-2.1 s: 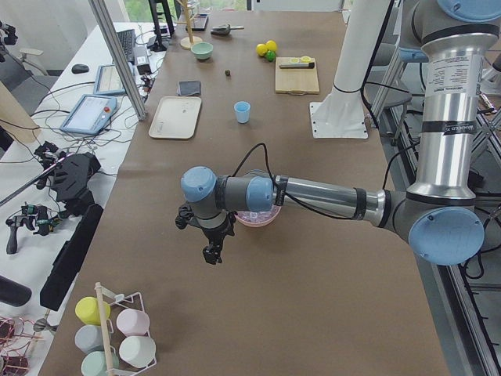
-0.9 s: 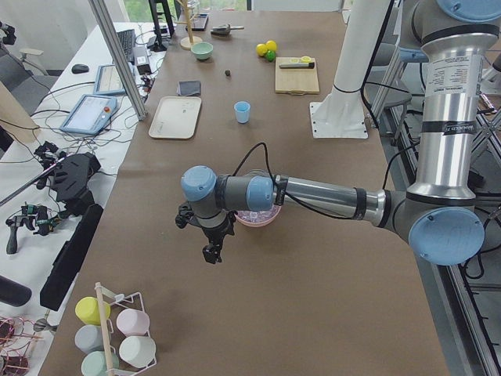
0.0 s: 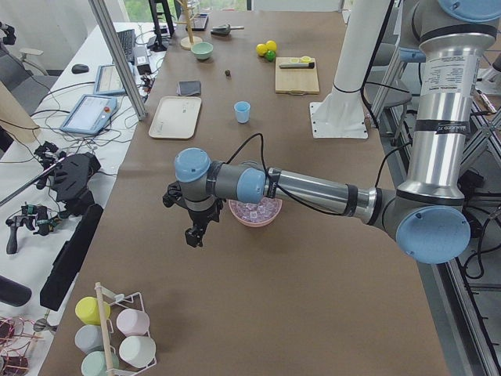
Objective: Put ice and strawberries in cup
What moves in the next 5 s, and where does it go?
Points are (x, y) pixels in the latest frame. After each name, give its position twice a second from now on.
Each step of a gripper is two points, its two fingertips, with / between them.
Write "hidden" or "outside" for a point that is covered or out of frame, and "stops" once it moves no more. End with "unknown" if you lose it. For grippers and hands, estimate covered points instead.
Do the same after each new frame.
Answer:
robot's left gripper: (197, 242)/(213, 220) (196, 224)/(211, 204) (224, 220)/(233, 199) (239, 214)/(245, 194) (248, 213)/(254, 195) (251, 217)/(258, 201) (250, 218)/(256, 204) (248, 218)/(255, 204) (249, 218)/(255, 206) (249, 217)/(254, 208) (250, 218)/(255, 210)

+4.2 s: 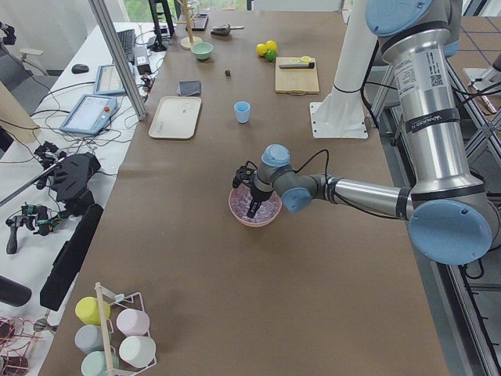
robot's left gripper: (249, 218)/(254, 207) (250, 217)/(254, 208) (251, 219)/(255, 211) (251, 217)/(254, 212) (251, 208)/(254, 203) (237, 180)/(240, 175) (233, 142)/(234, 137) (242, 112)/(243, 108) (239, 104)/(240, 100) stops

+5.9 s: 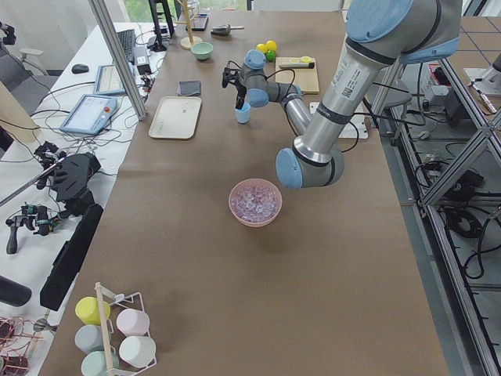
robot's left gripper: (237, 108)/(239, 93) (235, 120)/(239, 104) (231, 150)/(239, 136) (236, 181)/(245, 166) (235, 196)/(246, 181) (235, 198)/(249, 185) (239, 201)/(254, 188) (239, 206)/(253, 193) (242, 208)/(256, 195) (244, 208)/(255, 197) (249, 203)/(253, 199)

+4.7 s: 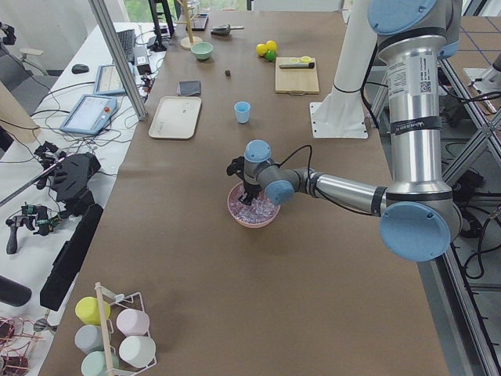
robot's left gripper: (248, 205)/(254, 200) (248, 201)/(252, 197) (241, 196)/(245, 191) (238, 191)/(242, 186) (231, 169)/(234, 163) (225, 126)/(225, 120) (232, 107)/(232, 102) (237, 99)/(237, 95) (237, 103)/(237, 99) (238, 105)/(238, 101) (235, 109)/(238, 97)

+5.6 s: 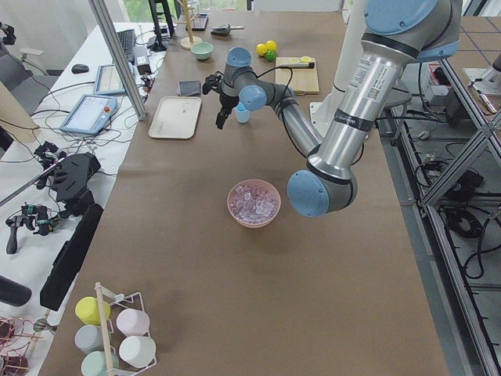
robot's left gripper: (220, 128)/(228, 114) (212, 166)/(225, 152) (219, 197)/(233, 182) (235, 210)/(250, 195) (240, 214)/(257, 204) (240, 215)/(257, 208) (239, 216)/(257, 210) (242, 214)/(259, 208) (246, 212)/(262, 204) (250, 213)/(264, 205) (253, 215)/(263, 209)

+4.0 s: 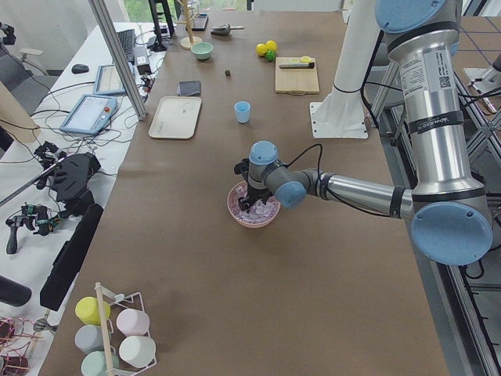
robot's left gripper: (247, 212)/(263, 204) (251, 213)/(264, 205) (253, 215)/(263, 209) (253, 214)/(262, 209) (254, 214)/(261, 210) (253, 203)/(258, 200) (235, 169)/(239, 165) (230, 127)/(230, 122) (240, 112)/(239, 108) (239, 104)/(238, 99) (238, 103)/(236, 98)

